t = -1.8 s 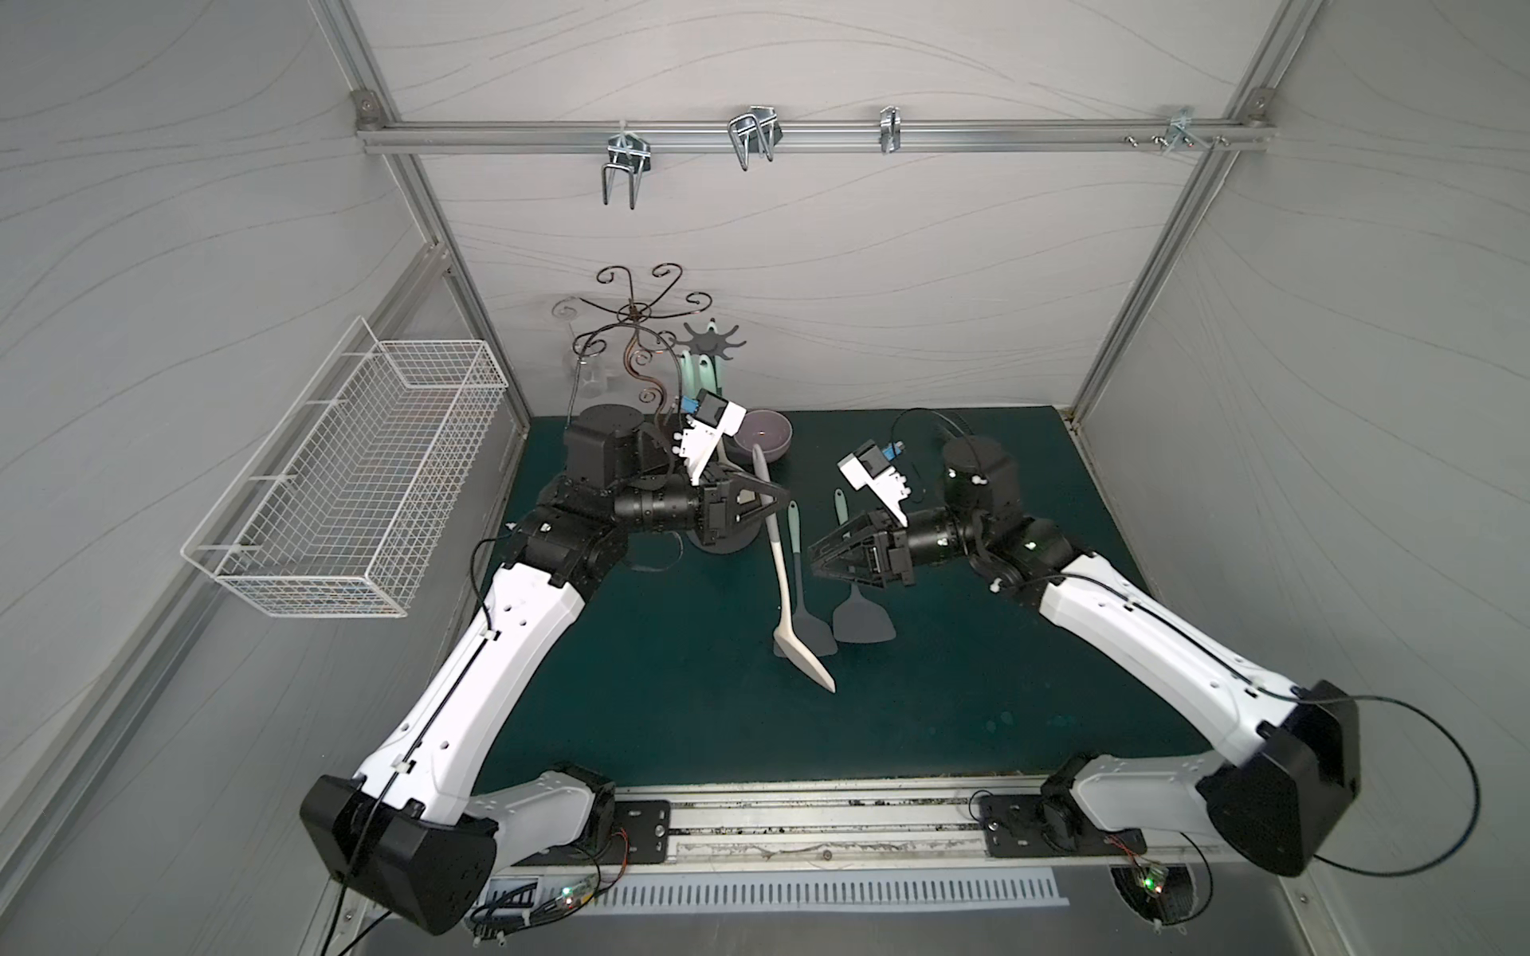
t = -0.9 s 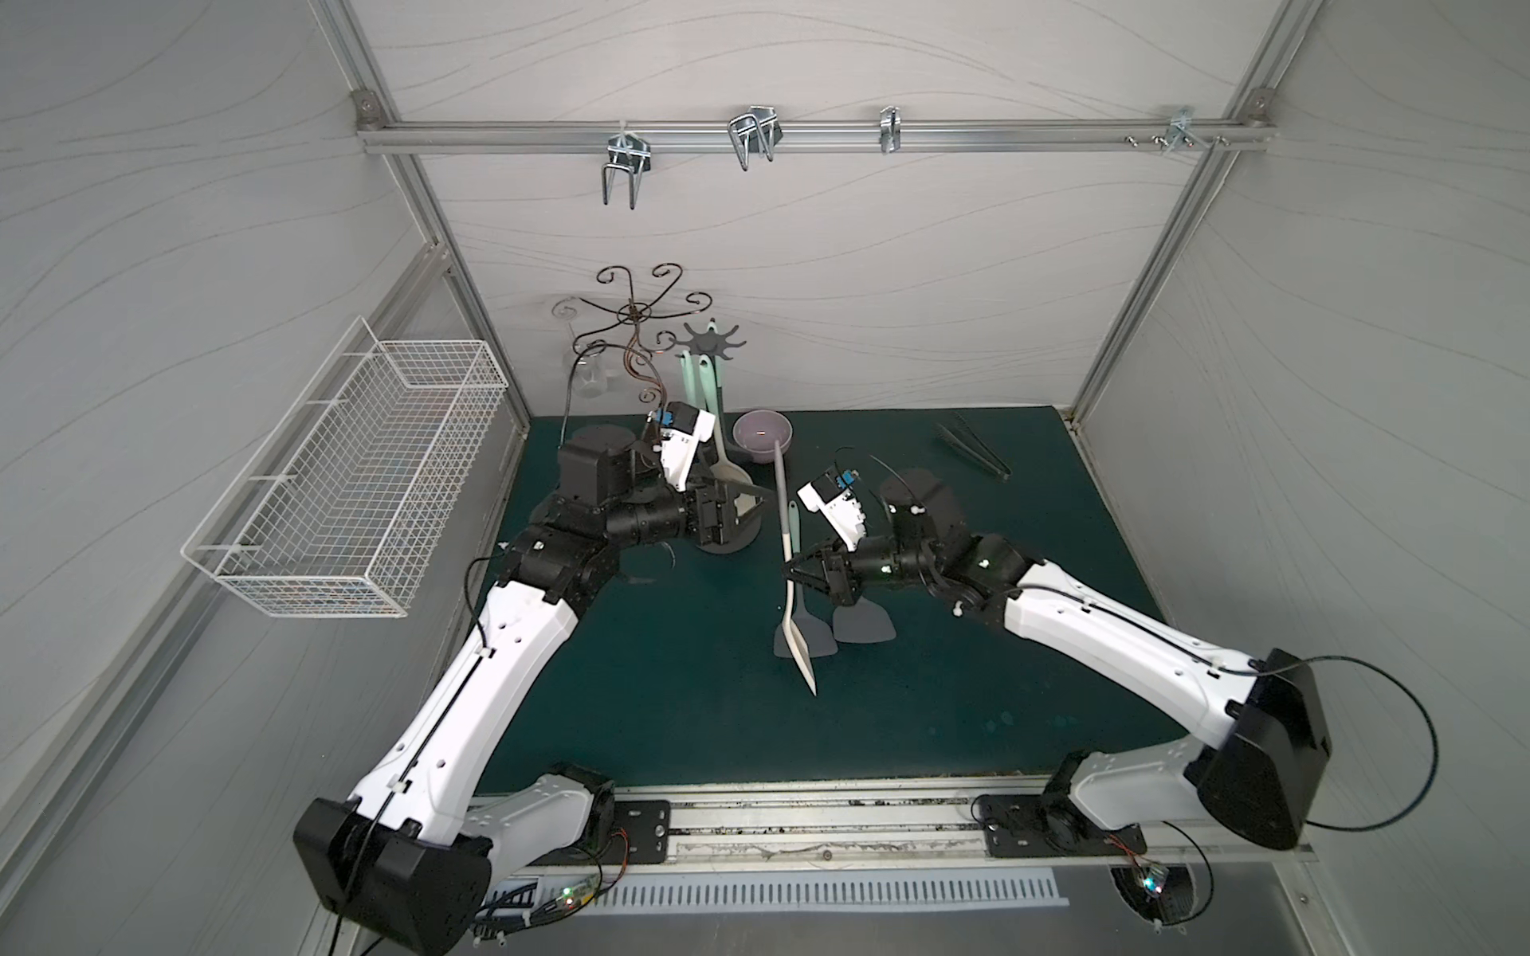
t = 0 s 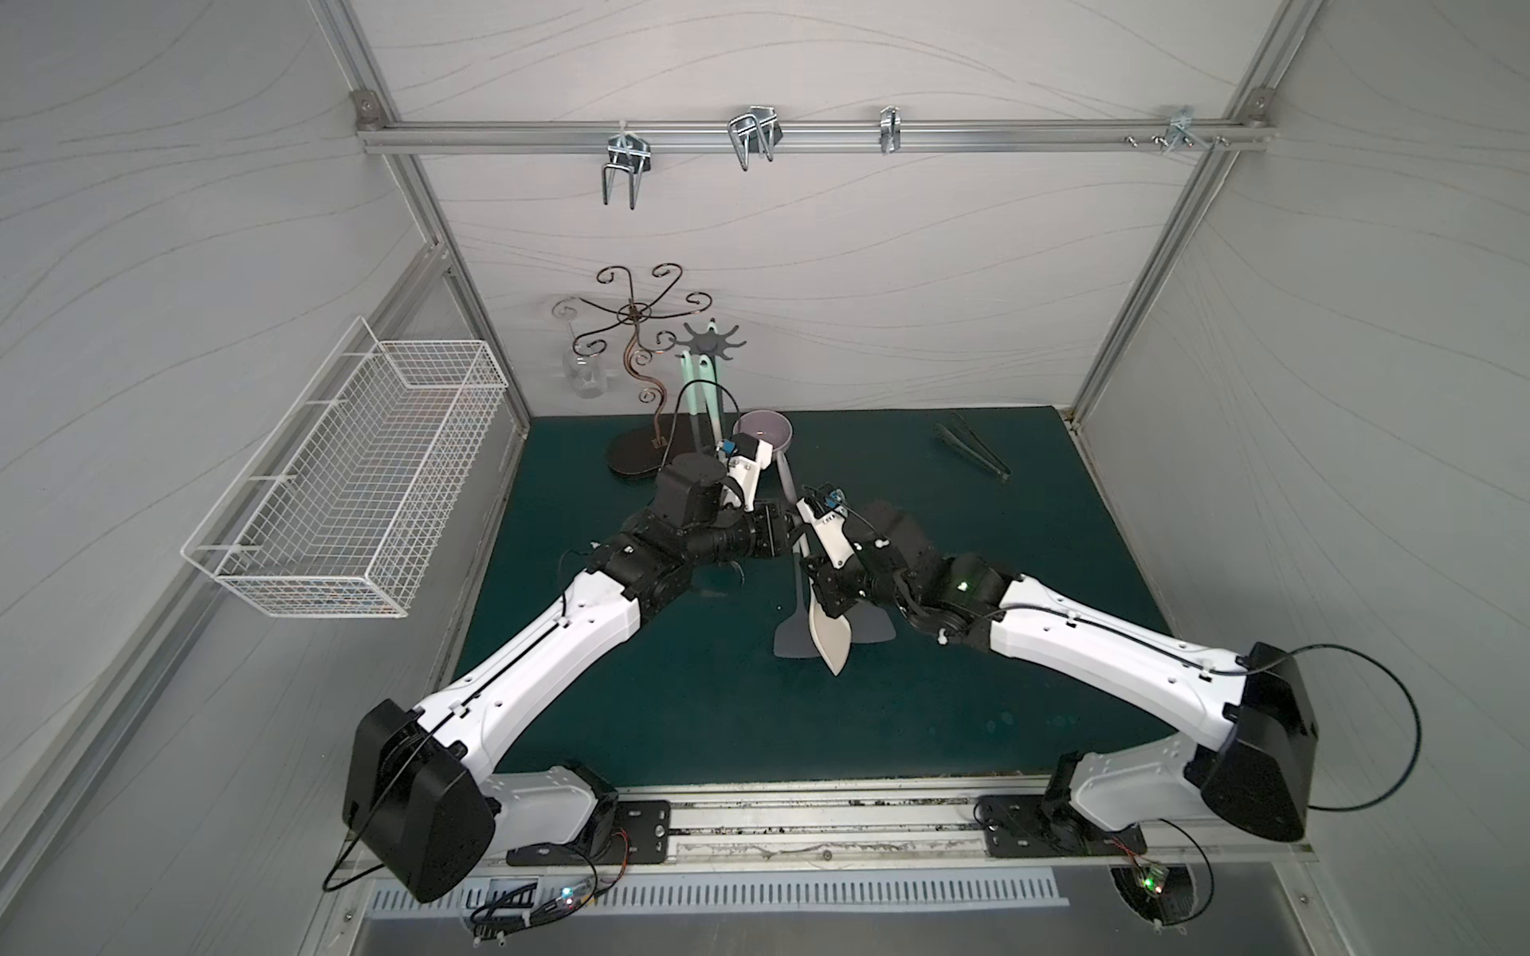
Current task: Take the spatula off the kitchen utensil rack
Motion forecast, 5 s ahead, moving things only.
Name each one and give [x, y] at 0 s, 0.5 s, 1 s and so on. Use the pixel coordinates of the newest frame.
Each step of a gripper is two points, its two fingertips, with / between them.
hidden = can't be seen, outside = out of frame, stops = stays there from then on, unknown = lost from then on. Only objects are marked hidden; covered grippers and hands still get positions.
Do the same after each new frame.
cream spatula with grey handle: [813, 576] [787, 574] [779, 578] [796, 567] [813, 556] [835, 550] [872, 562] [909, 574] stops
robot's left gripper: [803, 515]/[812, 515] [771, 504]/[774, 504] [767, 509]/[770, 509] [765, 513]/[768, 513] [765, 515]/[769, 515] [681, 510]/[726, 517] [658, 514]/[707, 523] stops
robot's right gripper: [802, 564]/[806, 561] [819, 540]/[834, 531] [766, 573]/[774, 565] [766, 573]/[779, 561] [769, 573]/[772, 571] [855, 521]/[859, 520] [905, 544]/[909, 544] [902, 558]/[906, 558] stops

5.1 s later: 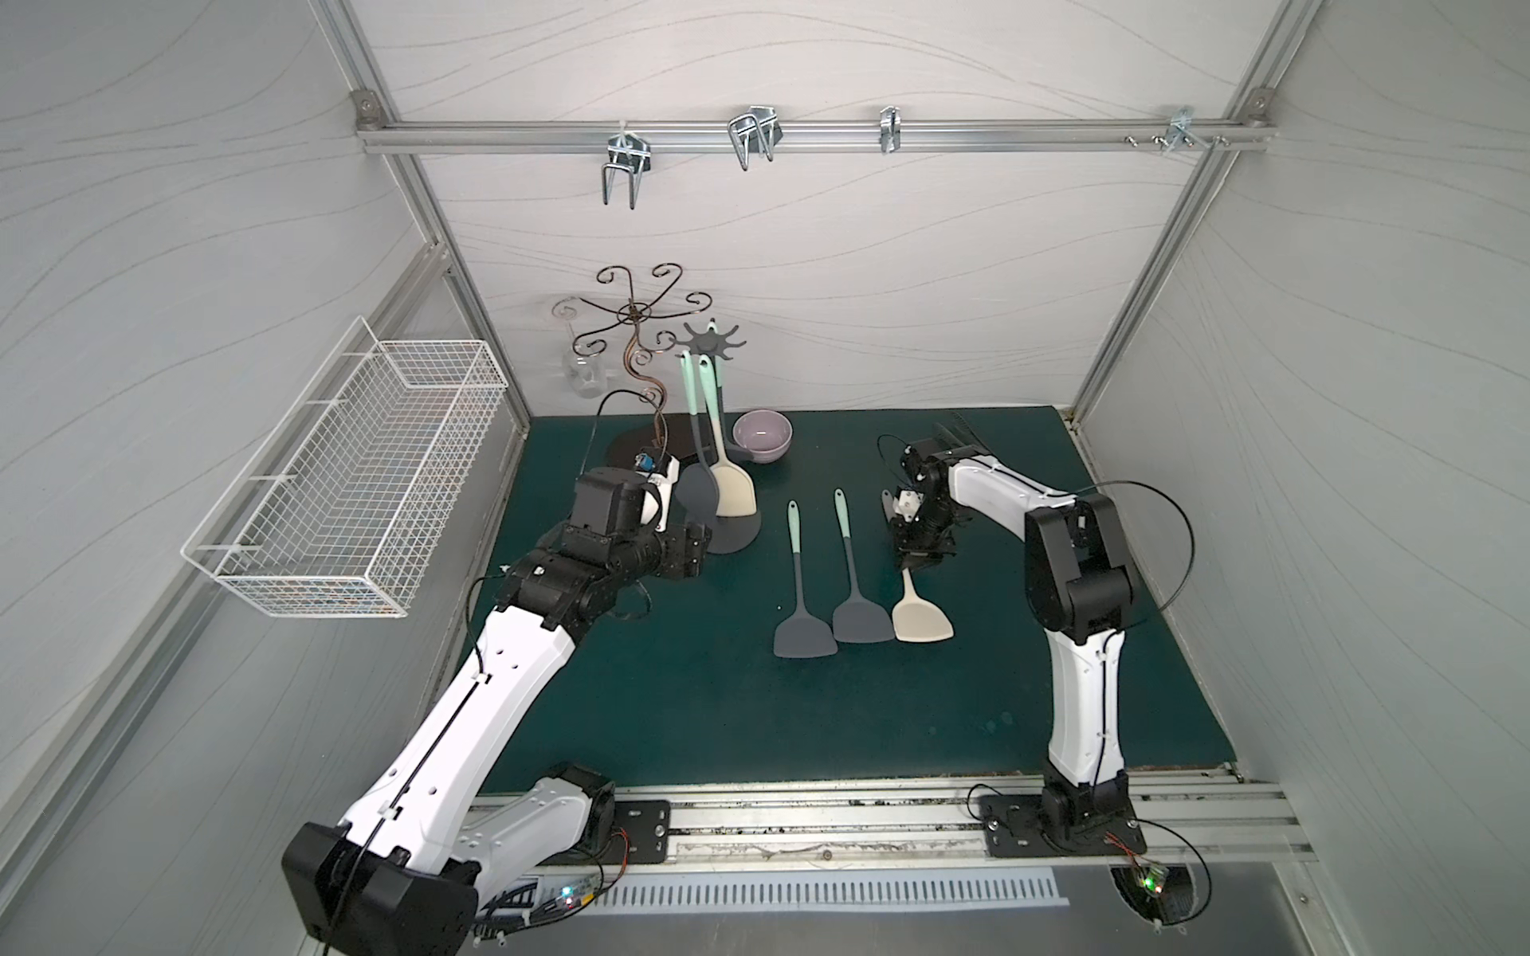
robot's left gripper: [664, 524]/[711, 534] [662, 524]/[710, 534] [635, 523]/[689, 531] [650, 499]/[697, 499] [645, 445]/[689, 441] [655, 420]/[681, 420] [681, 413]/[696, 416] [693, 410]/[704, 413] [692, 407]/[697, 408] [683, 421]/[688, 423] [679, 429]/[683, 431]
robot's right gripper: [897, 569]/[908, 569] [897, 559]/[913, 559] [859, 493]/[876, 490] [767, 422]/[781, 417] [747, 449]/[761, 444] [738, 432]/[755, 427] [787, 403]/[804, 401] [744, 398]/[759, 396] [731, 401]/[745, 397] [742, 381]/[756, 377] [741, 318]/[756, 314]

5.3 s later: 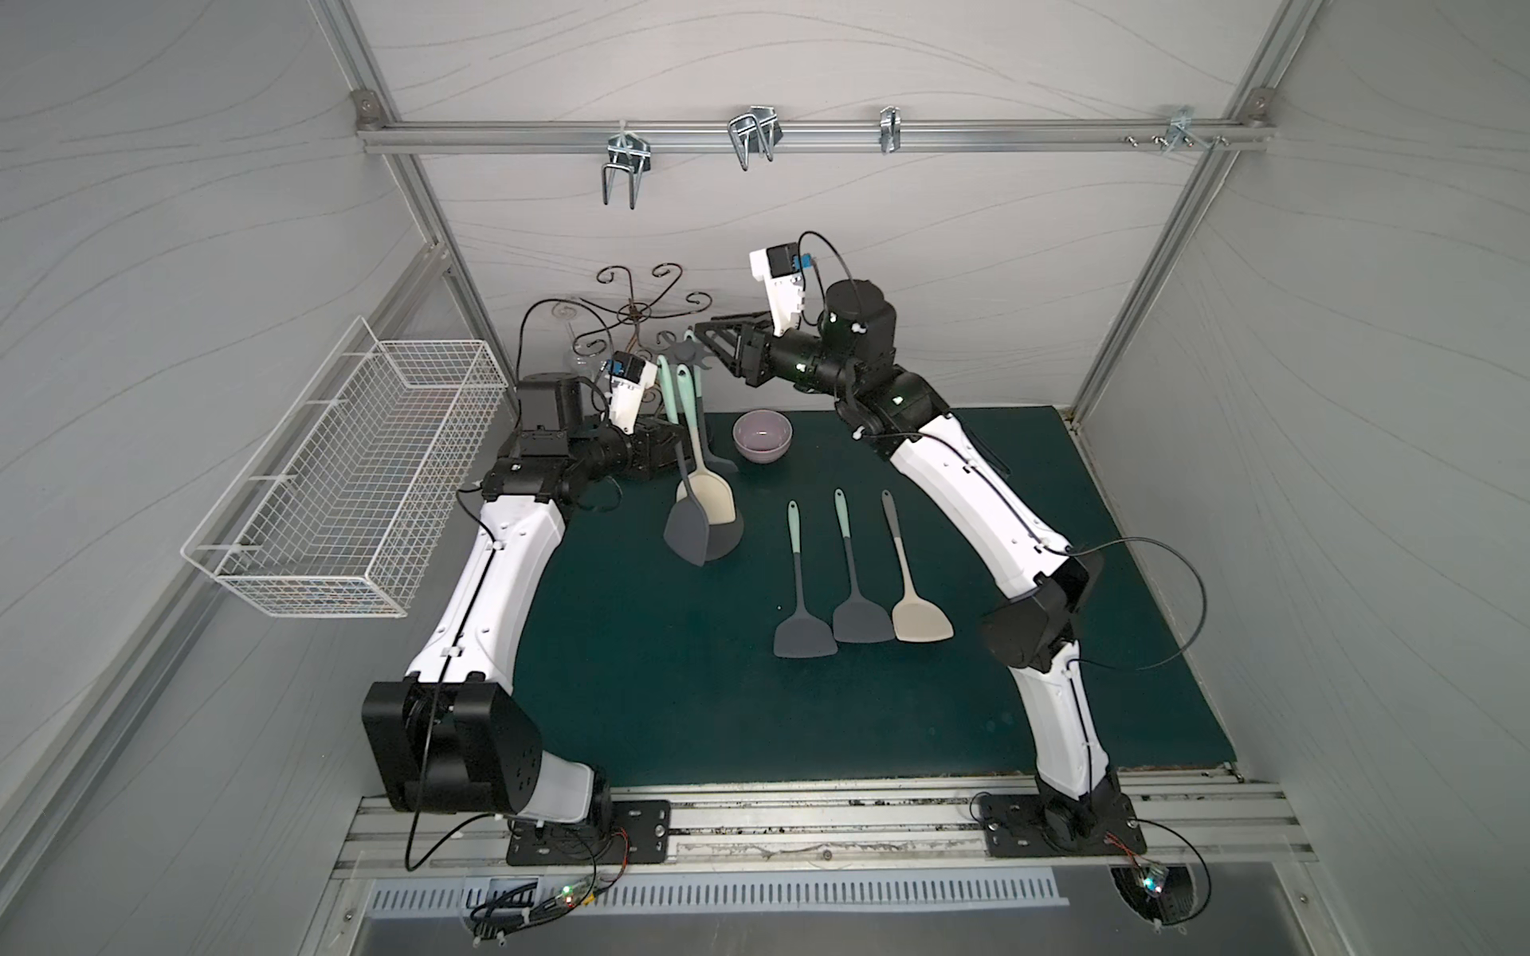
grey spatula with mint handle: [679, 473] [675, 475] [665, 474] [659, 470] [650, 479] [674, 520] [690, 544] [683, 550] [648, 570] [615, 577] [604, 576]
robot's left gripper: [678, 430]/[682, 432] [674, 430]/[679, 432] [660, 433]/[665, 435] [651, 423]/[656, 424] [638, 430]/[643, 431] [663, 468]/[669, 469] [677, 495]/[683, 494] [673, 494]/[680, 494] [631, 511]/[638, 512] [625, 523]/[630, 522] [609, 527]/[614, 528]
robot's right gripper: [692, 331]/[707, 325] [669, 348]/[682, 342] [677, 348]/[690, 342] [677, 350]/[694, 342] [683, 354]/[702, 345] [791, 491]/[810, 478] [749, 610]/[766, 588] [716, 616]/[732, 600] [758, 589]/[778, 576] [835, 581]/[856, 572] [855, 594]/[875, 586]

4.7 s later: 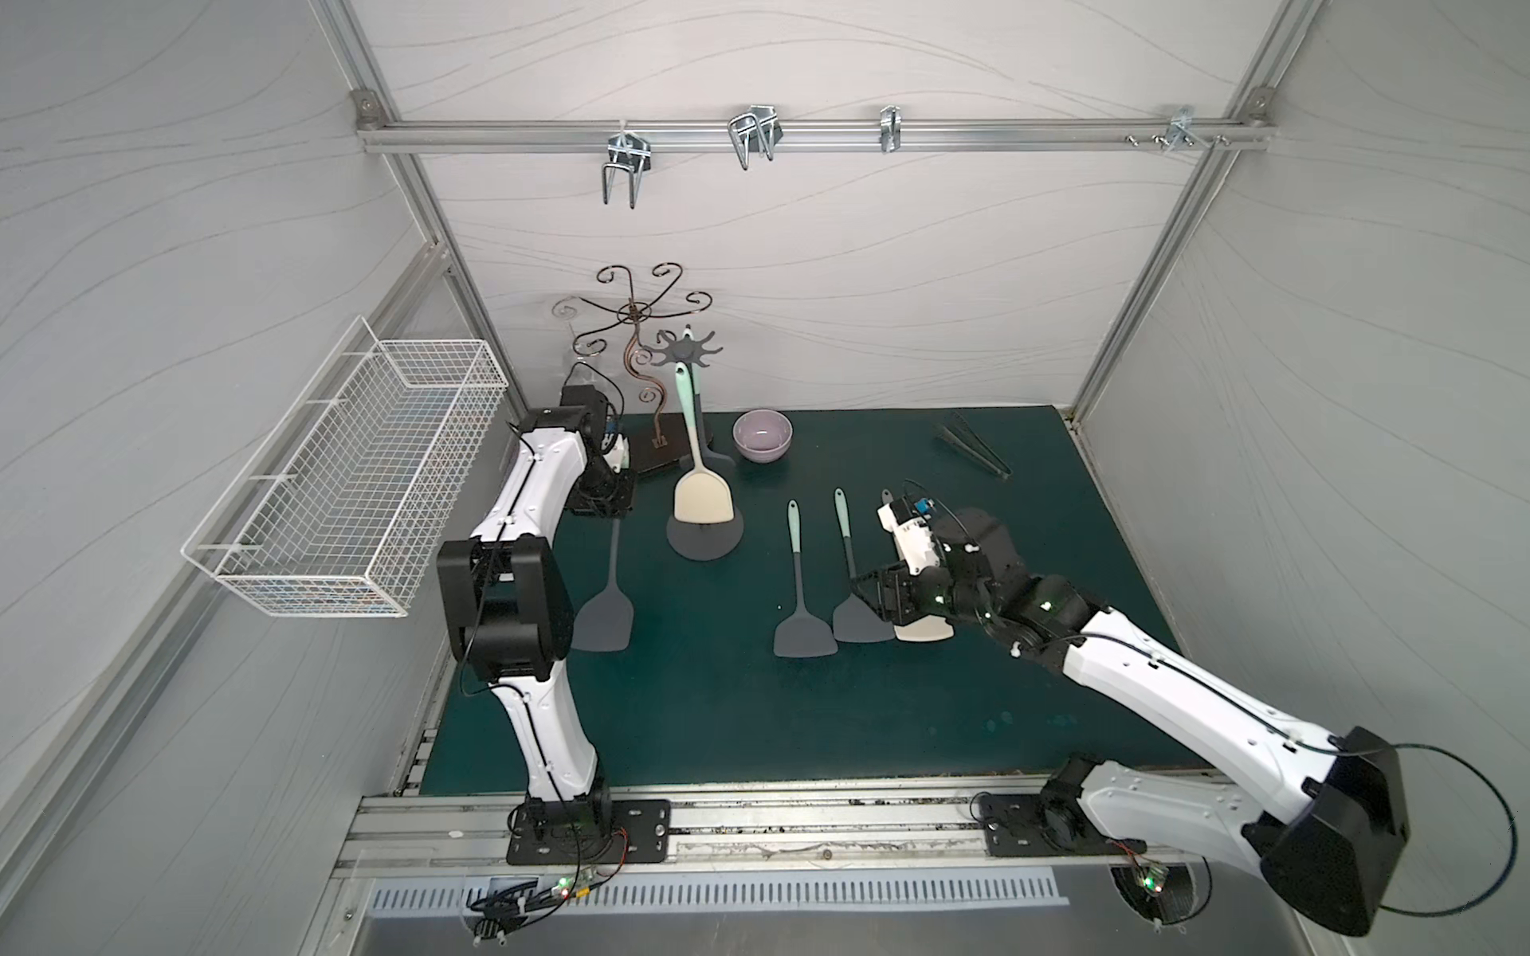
robot's left gripper: [620, 517]/[625, 517] [605, 536]/[610, 536] [594, 541]/[600, 541] [591, 543]/[605, 543] [591, 515]/[608, 514] [653, 490]/[682, 493] [663, 444]/[695, 445] [674, 422]/[704, 424] [690, 419]/[695, 419] [692, 432]/[697, 432] [688, 439]/[693, 440]
robot's right gripper: [851, 586]/[872, 578] [857, 599]/[878, 590] [858, 599]/[880, 590] [859, 600]/[880, 591] [855, 581]/[877, 573] [835, 483]/[859, 478] [790, 388]/[814, 385] [727, 351]/[748, 349] [698, 355]/[719, 350] [692, 358]/[712, 352] [686, 362]/[707, 356]

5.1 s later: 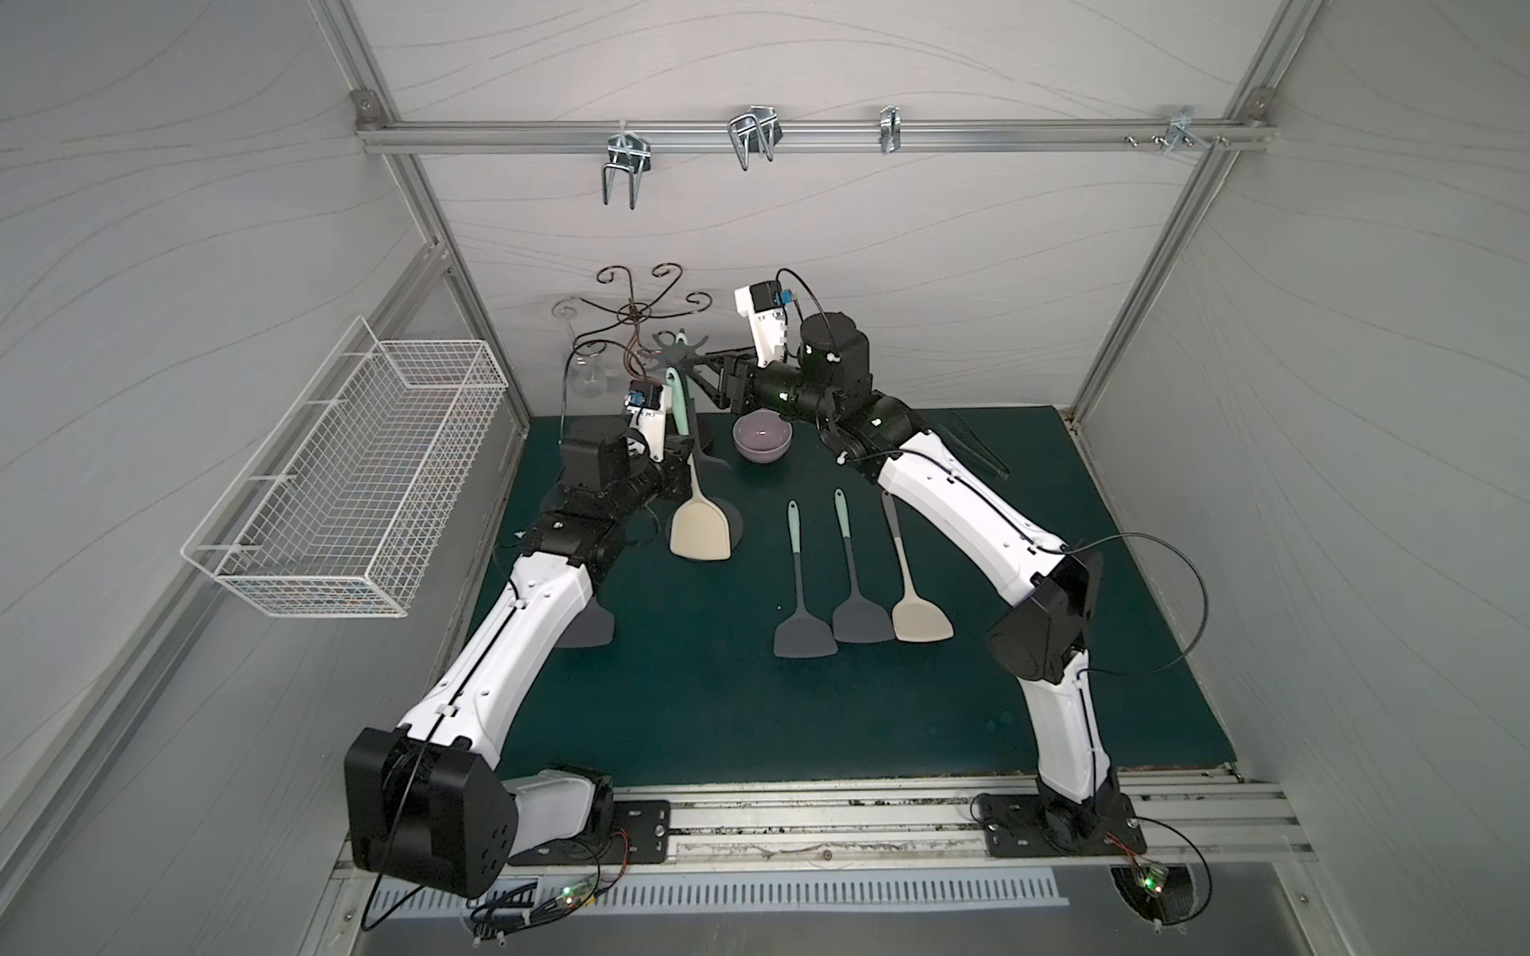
cream spatula with mint handle: [693, 483] [686, 488] [686, 494] [680, 500] [680, 502] [677, 496] [674, 483] [658, 491] [638, 514] [626, 534] [633, 546]
robot's left gripper: [688, 439]/[693, 441] [678, 443]/[683, 444] [679, 446]/[684, 447] [673, 449]/[677, 450] [676, 449]/[680, 450] [675, 451]/[680, 453] [666, 437]/[671, 439] [649, 444]/[654, 446] [633, 462]/[638, 464] [614, 479]/[620, 480] [628, 489]/[633, 489]
robot's right gripper: [685, 364]/[705, 358] [684, 370]/[705, 365] [684, 375]/[704, 369] [690, 377]/[710, 373] [693, 382]/[715, 379] [669, 345]/[693, 339] [665, 357]/[687, 351] [666, 363]/[691, 355] [678, 356]/[702, 346] [744, 413]/[770, 399] [828, 498]/[853, 485]

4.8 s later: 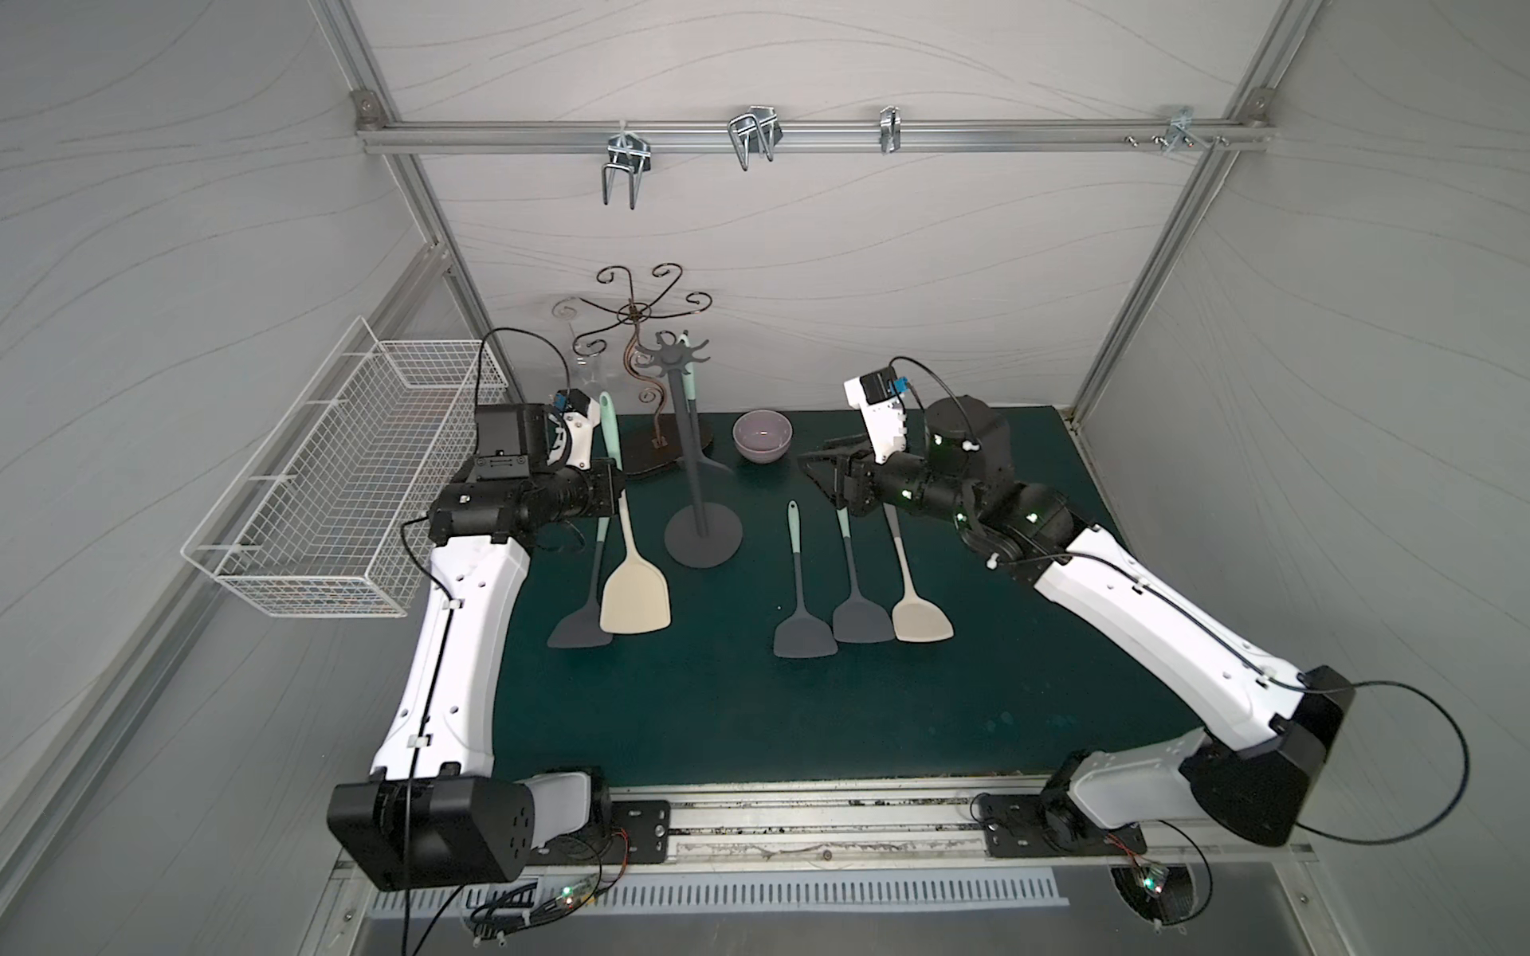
cream spatula with mint handle: [626, 535] [643, 562] [646, 562] stops
robot's left gripper: [619, 479]/[625, 479] [640, 506]/[644, 506] [654, 505]/[658, 505] [657, 526]/[661, 526] [660, 522]/[664, 522] [658, 532]/[662, 532] [650, 540]/[667, 538] [636, 496]/[658, 494] [633, 476]/[658, 473] [654, 448]/[678, 448] [668, 408]/[689, 406]
robot's right gripper: [801, 462]/[826, 449] [834, 516]/[859, 505] [837, 515]/[863, 504] [837, 516]/[862, 506] [831, 522]/[855, 513] [827, 522]/[852, 514] [828, 523]/[853, 516] [825, 503]/[851, 497] [770, 451]/[794, 443] [713, 418]/[732, 405] [703, 408]/[723, 394]

